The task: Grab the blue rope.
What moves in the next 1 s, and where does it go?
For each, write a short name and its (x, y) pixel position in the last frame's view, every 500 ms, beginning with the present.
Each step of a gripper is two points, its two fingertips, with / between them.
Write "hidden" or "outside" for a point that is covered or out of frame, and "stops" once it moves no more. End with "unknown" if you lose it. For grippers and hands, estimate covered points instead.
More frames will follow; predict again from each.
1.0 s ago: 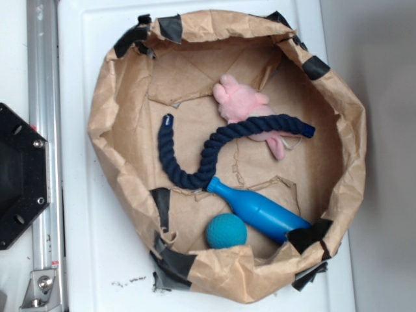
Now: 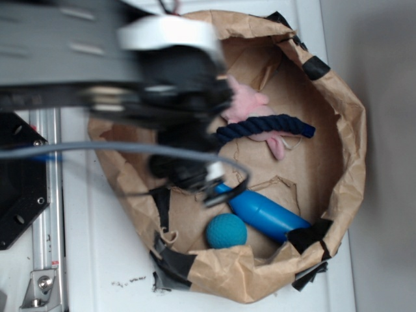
black robot gripper: (190, 88)/(190, 133) (211, 112)/(226, 142) (219, 133)/(228, 144)

